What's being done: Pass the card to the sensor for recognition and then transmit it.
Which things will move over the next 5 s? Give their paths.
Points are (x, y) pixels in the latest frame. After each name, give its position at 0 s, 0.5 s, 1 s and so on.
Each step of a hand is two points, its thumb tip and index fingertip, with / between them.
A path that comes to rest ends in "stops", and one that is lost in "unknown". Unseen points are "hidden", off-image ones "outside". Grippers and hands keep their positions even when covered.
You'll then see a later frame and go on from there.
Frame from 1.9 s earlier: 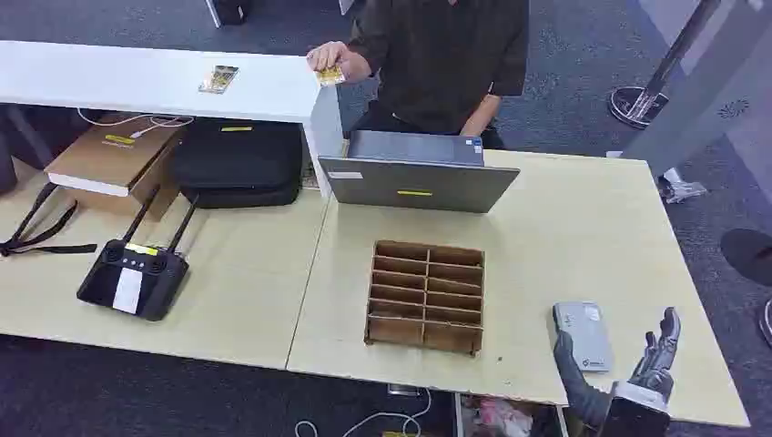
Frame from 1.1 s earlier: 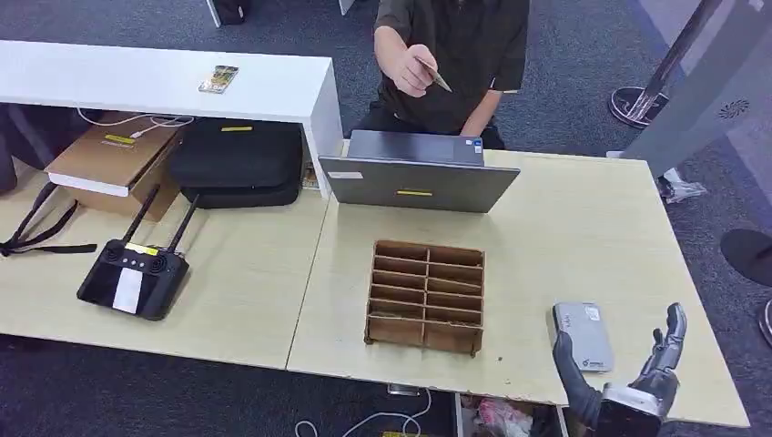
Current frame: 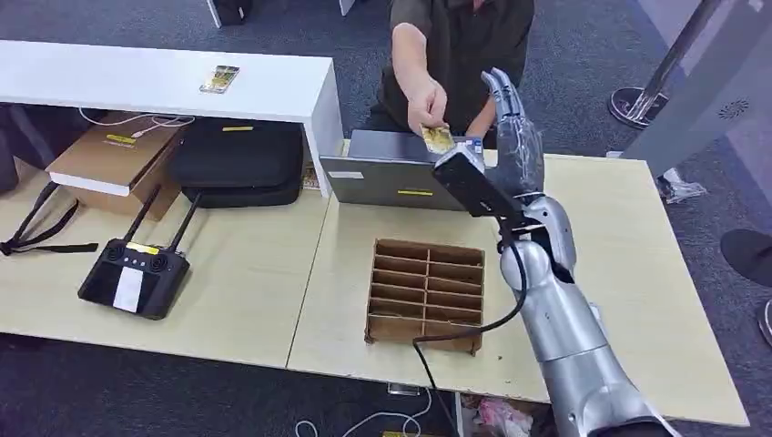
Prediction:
yellow printed card: (438, 138) (443, 134) (450, 140) (493, 149) (537, 157) (581, 178) (612, 248) (610, 271) (586, 278) (613, 302) (631, 313)
robot hand: (460, 151)/(484, 74) (456, 144)/(458, 107) (463, 139)/(462, 124) (511, 144)/(511, 132) (558, 150)/(559, 140) (604, 170)/(607, 161) (636, 243)/(640, 234) (633, 265)/(637, 256) (604, 272)/(613, 264) (626, 299)/(635, 290) (645, 311)/(653, 299)
human hand: (428, 124)/(439, 122) (429, 122)/(438, 123) (435, 126)/(442, 124) outside outside outside outside outside (368, 18)/(362, 27) (351, 148)/(345, 157) (351, 148)/(345, 157)

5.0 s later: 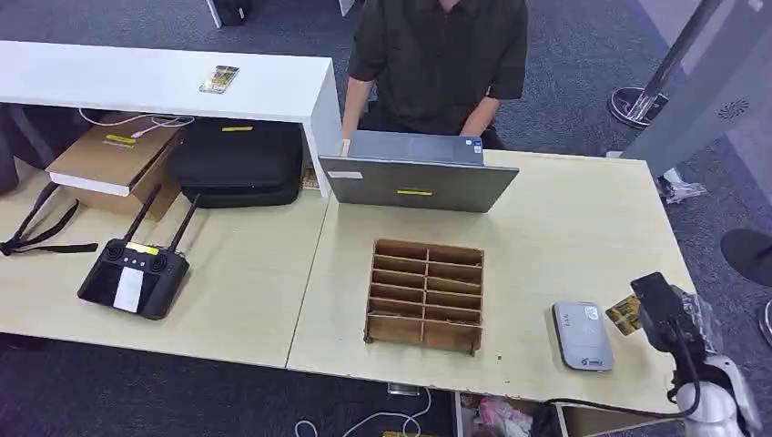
yellow printed card: (631, 313) (612, 319) (603, 322) (621, 298) (630, 303) (625, 346) (601, 350) (573, 345) (570, 340) (588, 294) (582, 213)
gray card reader: (583, 336) (576, 345) (572, 350) stops
robot hand: (645, 311)/(653, 299) (623, 318)/(632, 307) (613, 321)/(623, 310) (632, 295)/(641, 281) (641, 300)/(650, 282) (636, 340)/(645, 322) (614, 348)/(624, 333) (587, 344)/(597, 330) (582, 338)/(592, 323) (600, 294)/(608, 277) (597, 215)/(603, 200)
human hand: (351, 148)/(345, 157) (351, 148)/(345, 157) (351, 148)/(345, 157) (351, 148)/(345, 157) (351, 148)/(345, 157) (351, 148)/(345, 157) (351, 148)/(345, 157) (351, 148)/(345, 157) (351, 148)/(345, 157) (368, 135)/(363, 146) (443, 84)/(442, 105)

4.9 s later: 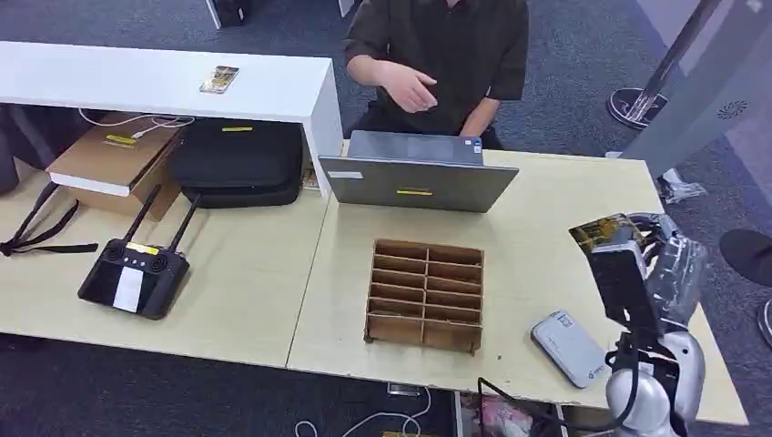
yellow printed card: (602, 234) (502, 129) (456, 105) (451, 110) (376, 56) (308, 61) (283, 78) (285, 76) stops
robot hand: (618, 237)/(624, 221) (514, 129)/(521, 115) (463, 107)/(461, 87) (460, 112)/(460, 93) (459, 123)/(479, 77) (474, 133)/(508, 79) (552, 133)/(590, 82) (634, 159)/(674, 106) (651, 234)/(694, 173) (598, 347)/(646, 280) (533, 390)/(572, 318)
human hand: (435, 81)/(435, 103) (473, 95)/(468, 115) (429, 101)/(442, 94) (422, 109)/(432, 104) (365, 48)/(365, 41) (314, 43)/(303, 41) (298, 65)/(285, 74) (300, 72)/(289, 85) stops

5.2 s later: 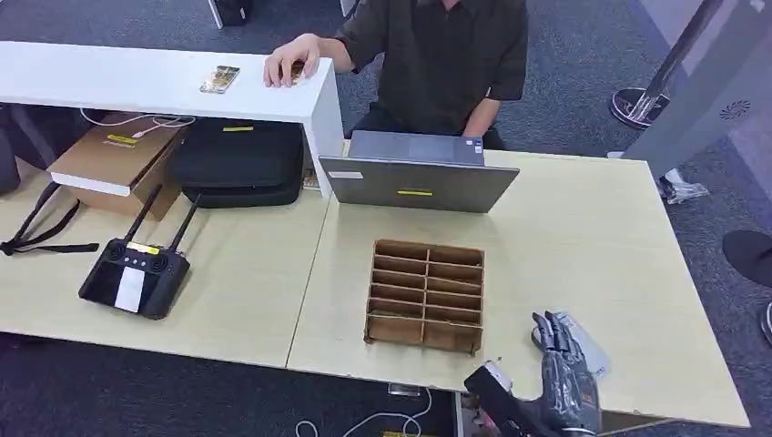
robot hand: (504, 389)/(536, 315) (486, 362)/(504, 289) (489, 352)/(506, 279) (472, 349)/(491, 275) (457, 351)/(481, 278) (466, 375)/(488, 303) (457, 365)/(478, 295) (442, 356)/(462, 285) (450, 356)/(469, 284) (460, 359)/(476, 287) (464, 353)/(474, 281)

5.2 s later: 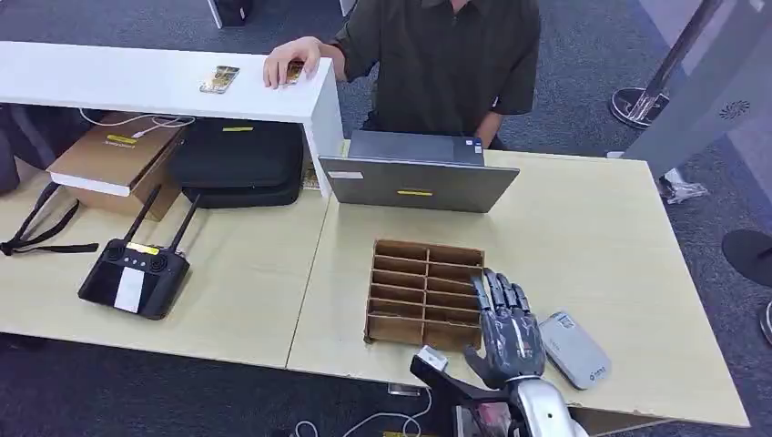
yellow printed card: (456, 324) (456, 324) (459, 326) (460, 328) (507, 315) (587, 292) (578, 205) (530, 125) (517, 107) (518, 105) (509, 90)
robot hand: (467, 349)/(474, 276) (462, 352)/(468, 283) (460, 344)/(463, 308) (459, 336)/(460, 322) (504, 323)/(507, 310) (579, 301)/(585, 290) (571, 210)/(577, 201) (525, 128)/(531, 117) (510, 115)/(518, 98) (505, 127)/(533, 87) (503, 143)/(560, 69)
human hand: (309, 77)/(282, 86) (309, 77)/(282, 86) (309, 77)/(282, 86) (306, 74)/(282, 84) (334, 74)/(317, 85) (384, 78)/(375, 90) (418, 85)/(415, 100) (470, 97)/(474, 101) (503, 105)/(510, 98) (503, 105)/(509, 94) (488, 89)/(493, 78)

